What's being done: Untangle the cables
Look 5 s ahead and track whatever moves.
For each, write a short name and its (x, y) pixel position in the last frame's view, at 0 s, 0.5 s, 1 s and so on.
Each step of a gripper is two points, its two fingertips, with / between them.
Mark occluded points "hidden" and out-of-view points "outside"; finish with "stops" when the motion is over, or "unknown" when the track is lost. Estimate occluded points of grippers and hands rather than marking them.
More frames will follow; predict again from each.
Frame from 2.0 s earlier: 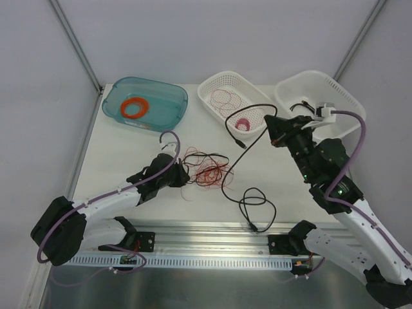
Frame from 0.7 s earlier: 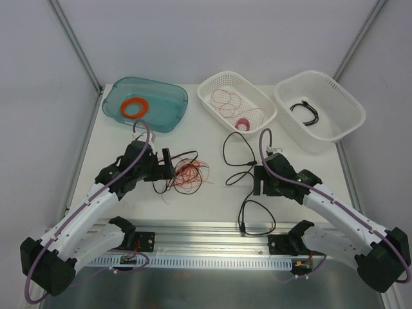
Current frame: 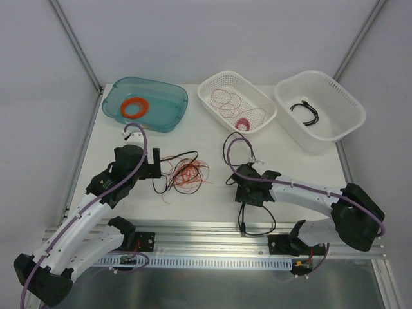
thick black cable with plugs: (247, 184) (249, 184) (257, 159) (288, 118) (315, 90) (316, 99) (313, 118) stops
thin black wire: (185, 176) (185, 176) (185, 176) (185, 176) (185, 176) (185, 176) (185, 176) (185, 176) (185, 174) (190, 165) (192, 147)
robot's left gripper: (134, 164)/(158, 165) (127, 164)/(152, 164) (126, 164)/(151, 163) (126, 164)/(151, 163) (126, 163)/(151, 163) (127, 163)/(152, 163) (131, 163)/(155, 164) (144, 166)/(167, 170) (169, 174)/(187, 182) (186, 163)/(187, 163) (194, 125)/(194, 125)
robot's right gripper: (239, 200)/(250, 202) (247, 202)/(247, 202) (273, 156)/(273, 156) (326, 97)/(326, 97) (349, 74)/(350, 74) (355, 79)/(355, 79) (322, 86)/(334, 97) (284, 94)/(304, 102) (238, 163)/(257, 161) (231, 177)/(249, 174) (236, 173)/(253, 170)

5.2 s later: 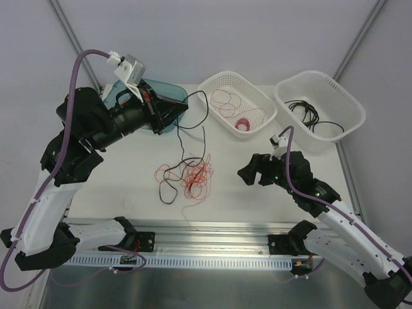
thin black wire: (192, 134) (200, 150) (205, 160) (205, 162) (205, 164) (222, 160) (248, 151) (254, 144) (246, 149) (246, 150) (255, 133)
short thin orange wire: (182, 175) (183, 180) (184, 183) stops
long thin red wire: (196, 181) (199, 191) (200, 197) (200, 198) (200, 198) (201, 197) (203, 195) stops
robot's left gripper: (189, 104)/(189, 104) (197, 132)/(198, 132) (210, 144)/(210, 144) (208, 143)/(209, 143) (201, 141)/(202, 141) (181, 140)/(203, 140) (168, 158)/(191, 160) (185, 168)/(205, 174) (209, 167)/(224, 179) (228, 179)/(229, 180) (216, 191)/(217, 191)
robot's right gripper: (239, 172)/(256, 169) (238, 174)/(255, 170) (219, 175)/(235, 167) (198, 180)/(211, 167) (185, 177)/(187, 175) (206, 162)/(206, 162) (242, 116)/(242, 116) (243, 114)/(243, 114) (237, 118)/(237, 118) (236, 118)/(236, 118) (262, 95)/(262, 95)

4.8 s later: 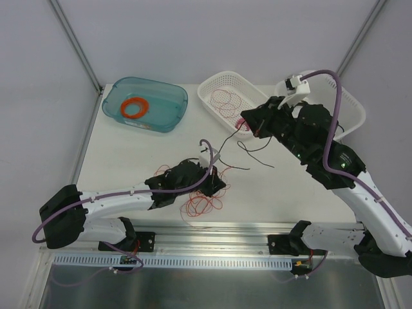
thin black wire: (248, 142) (272, 123) (301, 107) (323, 95) (319, 103) (315, 110) stops
robot's left gripper: (225, 184)/(226, 184) (205, 193)/(205, 193) (186, 174)/(198, 173) (166, 169)/(186, 167) (164, 175)/(184, 174) (165, 181)/(184, 180) (159, 183)/(179, 181) (160, 181)/(173, 180) (158, 184)/(171, 182) (163, 185)/(165, 184) (164, 182)/(165, 182)
robot's right gripper: (244, 111)/(244, 111) (294, 77)/(294, 77) (330, 50)/(330, 50) (326, 51)/(326, 51) (304, 89)/(322, 98) (269, 117)/(290, 122) (214, 178)/(232, 171) (214, 182)/(232, 175) (215, 184)/(233, 177) stops

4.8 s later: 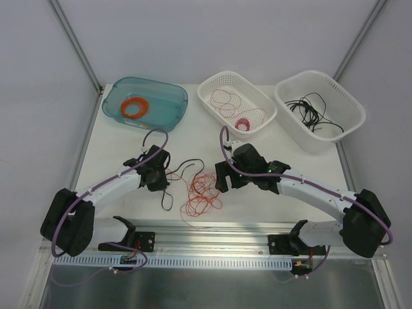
flat black cable: (178, 182) (179, 162) (184, 163) (190, 168) (198, 160) (218, 130) (276, 87) (296, 104) (311, 118) stops
robot's left gripper: (164, 188)/(165, 188) (163, 157)/(164, 157) (173, 154)/(173, 154) (183, 156)/(184, 156) (182, 154)/(183, 155) (168, 151)/(189, 163) (158, 164)/(180, 172) (157, 168)/(179, 175) (158, 169)/(179, 176) (161, 171)/(182, 177) (178, 179)/(195, 185)
robot's right gripper: (216, 186)/(234, 179) (217, 181)/(234, 172) (195, 156)/(208, 139) (186, 162)/(196, 146) (189, 157)/(189, 157) (216, 118)/(216, 118) (288, 68)/(288, 68) (345, 59)/(345, 59) (324, 86)/(349, 95) (254, 135)/(275, 134) (220, 185)/(237, 180)

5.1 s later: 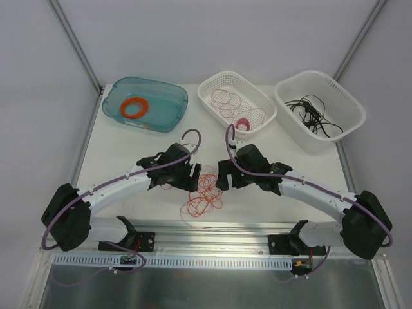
short thin orange wire: (187, 184) (187, 184) (187, 184) (192, 180) (194, 170) (185, 151) (158, 134) (118, 111) (148, 111) (141, 75) (147, 82)
long thin red wire: (205, 194) (205, 194) (205, 194) (204, 195) (205, 193) (222, 187) (250, 178) stops
robot's left gripper: (182, 182)/(197, 187) (191, 183)/(197, 185) (195, 184)/(200, 186) (198, 180)/(198, 180) (194, 162)/(195, 162) (161, 128)/(161, 128) (115, 104)/(116, 104) (115, 95)/(116, 95) (128, 82)/(129, 82) (132, 44)/(133, 44) (138, 50)/(139, 50)
robot's right gripper: (217, 185)/(234, 180) (212, 183)/(229, 180) (212, 183)/(230, 180) (211, 185)/(229, 183) (220, 187)/(224, 187) (239, 183)/(239, 183) (276, 179)/(276, 179) (278, 183)/(279, 183) (266, 176)/(284, 183) (264, 174)/(284, 180) (263, 175)/(284, 179)

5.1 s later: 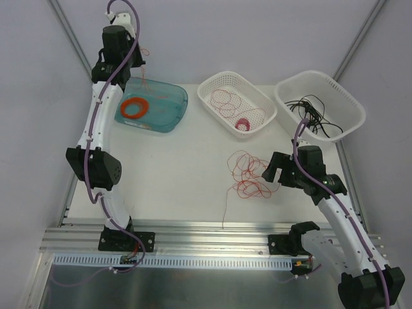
short thin orange wire: (149, 84) (151, 98) (154, 109) (156, 116) stops
long thin red wire: (249, 178) (249, 178) (249, 178) (249, 178) (249, 178) (249, 176) (250, 159) (241, 176) (236, 174) (230, 175) (226, 176)
robot's left gripper: (140, 54)/(140, 54) (159, 90)/(162, 90) (146, 102)/(167, 98) (165, 152)/(185, 152) (162, 176)/(181, 175) (163, 176)/(181, 175) (165, 170)/(183, 169) (175, 162)/(191, 168) (198, 161)/(212, 170) (206, 161)/(210, 163) (202, 157)/(202, 157)
robot's right gripper: (263, 175)/(283, 179) (262, 176)/(282, 180) (259, 178)/(280, 181) (258, 181)/(277, 182) (271, 179)/(285, 183) (278, 177)/(278, 177) (258, 129)/(258, 129) (224, 146)/(224, 146) (208, 142)/(208, 142) (211, 140)/(211, 140) (216, 152)/(231, 152)

